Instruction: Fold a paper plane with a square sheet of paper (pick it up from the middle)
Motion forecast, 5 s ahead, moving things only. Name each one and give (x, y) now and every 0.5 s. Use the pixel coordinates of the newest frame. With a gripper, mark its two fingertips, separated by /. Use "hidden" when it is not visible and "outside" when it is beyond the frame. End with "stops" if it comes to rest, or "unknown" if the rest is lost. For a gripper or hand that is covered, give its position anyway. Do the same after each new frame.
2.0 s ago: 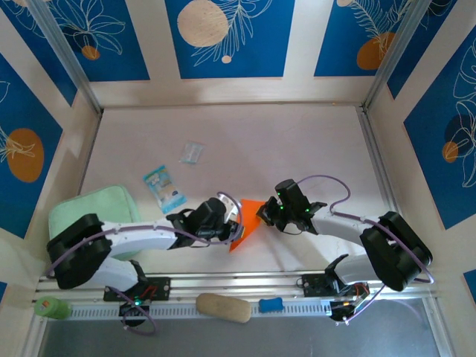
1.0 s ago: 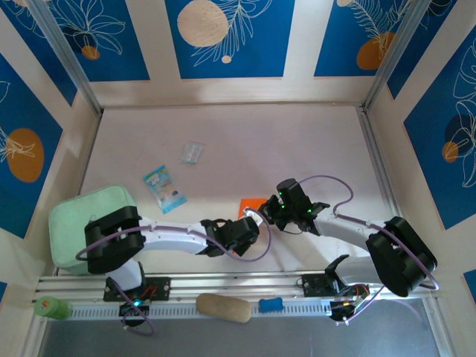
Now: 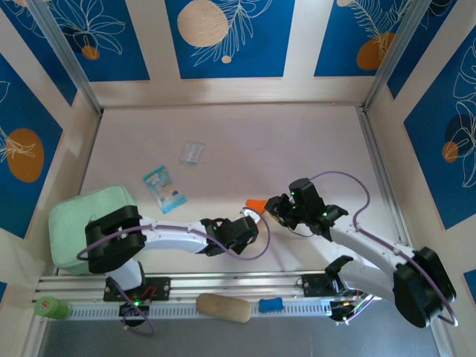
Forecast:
robot's right gripper: (267, 207)/(272, 212) (280, 216)/(285, 222) (280, 218)/(285, 223) (279, 217)/(285, 223) (279, 217)/(285, 223) (276, 217)/(282, 222) (267, 220)/(272, 223) (265, 216)/(269, 219) (261, 216)/(265, 218) (261, 216)/(264, 218) (259, 213)/(263, 215)

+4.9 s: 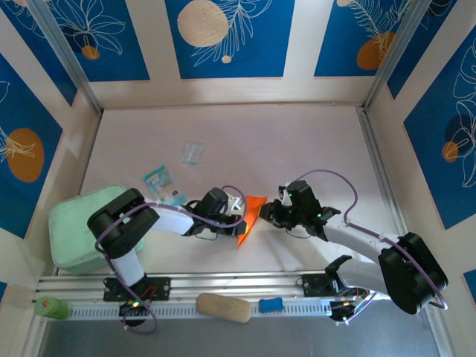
robot's left gripper: (246, 229)/(246, 229) (246, 229)/(246, 229) (246, 229)/(246, 229) (246, 229)/(246, 229) (246, 229)/(246, 229) (246, 229)/(246, 229) (243, 230)/(247, 230) (243, 230)/(243, 230) (241, 237)/(241, 237) (237, 240)/(237, 240) (235, 245)/(238, 246)
robot's right gripper: (260, 214)/(263, 216) (260, 213)/(263, 214) (260, 213)/(263, 215) (259, 211)/(262, 213) (251, 210)/(253, 211) (251, 212)/(252, 213) (251, 213)/(252, 214) stops

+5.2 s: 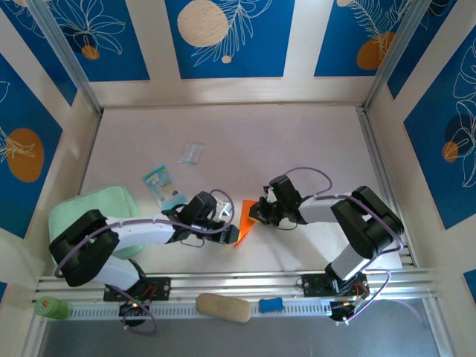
robot's left gripper: (231, 236)/(239, 237) (238, 231)/(242, 231) (244, 234)/(244, 234) (243, 237)/(243, 237) (240, 239)/(240, 239) (238, 240)/(239, 240) (234, 235)/(242, 235) stops

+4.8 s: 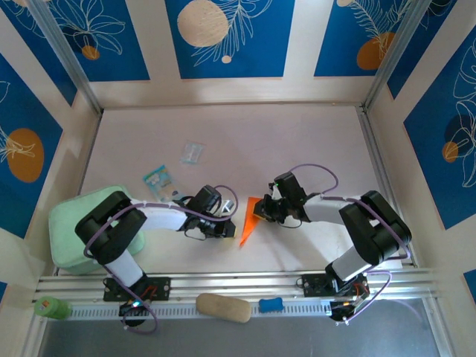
robot's left gripper: (235, 236)/(235, 236) (235, 236)/(235, 236) (235, 236)/(235, 236) (235, 236)/(235, 236) (235, 236)/(235, 236) (235, 236)/(235, 236) (234, 222)/(242, 223) (240, 225)/(246, 226) stops
robot's right gripper: (255, 212)/(257, 213) (255, 209)/(257, 211) (255, 213)/(257, 215) (258, 207)/(260, 208) (254, 210)/(257, 211) (252, 216)/(254, 217) (252, 216)/(254, 217) (252, 216)/(254, 217) (254, 207)/(257, 208) (246, 204)/(248, 205) (251, 211)/(253, 212)

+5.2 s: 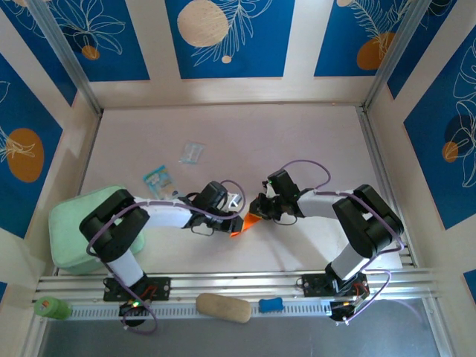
robot's left gripper: (241, 228)/(243, 228) (236, 234)/(238, 234) (228, 232)/(233, 233) (238, 221)/(244, 222) (239, 227)/(240, 227) (239, 227)/(240, 227) (239, 229)/(243, 230) stops
robot's right gripper: (251, 211)/(253, 212) (251, 212)/(253, 213) (251, 212)/(253, 213) (252, 212)/(254, 213) (253, 208)/(255, 209) (258, 215)/(260, 216) (259, 216)/(261, 217) (265, 213)/(267, 214) (276, 210)/(278, 211) (274, 204)/(277, 206) (255, 218)/(255, 218)

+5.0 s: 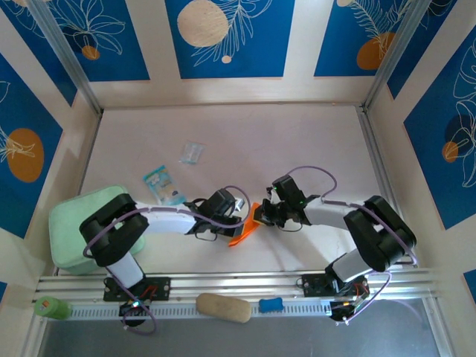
robot's left gripper: (240, 230)/(241, 231) (236, 246)/(238, 246) (232, 244)/(239, 246) (236, 241)/(239, 241) (237, 245)/(237, 245) (236, 247)/(236, 247) (231, 251)/(231, 251) (222, 243)/(228, 245) (232, 227)/(240, 227) (237, 224)/(246, 225) (241, 226)/(251, 230)
robot's right gripper: (255, 218)/(255, 218) (256, 220)/(256, 220) (256, 220)/(256, 220) (256, 220)/(256, 220) (255, 220)/(255, 220) (255, 220)/(255, 220) (255, 220)/(255, 220) (256, 217)/(257, 217) (269, 225)/(273, 227) stops

